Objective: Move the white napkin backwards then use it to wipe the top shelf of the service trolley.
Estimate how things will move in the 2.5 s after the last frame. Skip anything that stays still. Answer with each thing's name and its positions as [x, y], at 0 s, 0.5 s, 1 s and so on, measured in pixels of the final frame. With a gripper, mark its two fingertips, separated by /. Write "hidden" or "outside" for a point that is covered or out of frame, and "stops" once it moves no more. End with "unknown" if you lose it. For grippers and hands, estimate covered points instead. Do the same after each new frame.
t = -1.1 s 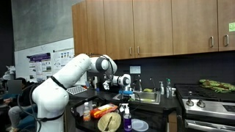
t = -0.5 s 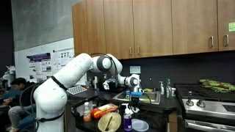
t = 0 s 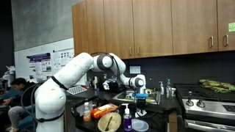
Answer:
white napkin: [141, 113] [147, 116] [151, 118] [154, 118] stops
gripper: [142, 114]/[142, 114] [149, 117]/[149, 117] [153, 119]/[153, 119] [157, 118]/[156, 118] [157, 113]/[153, 112] [147, 101]/[139, 100]

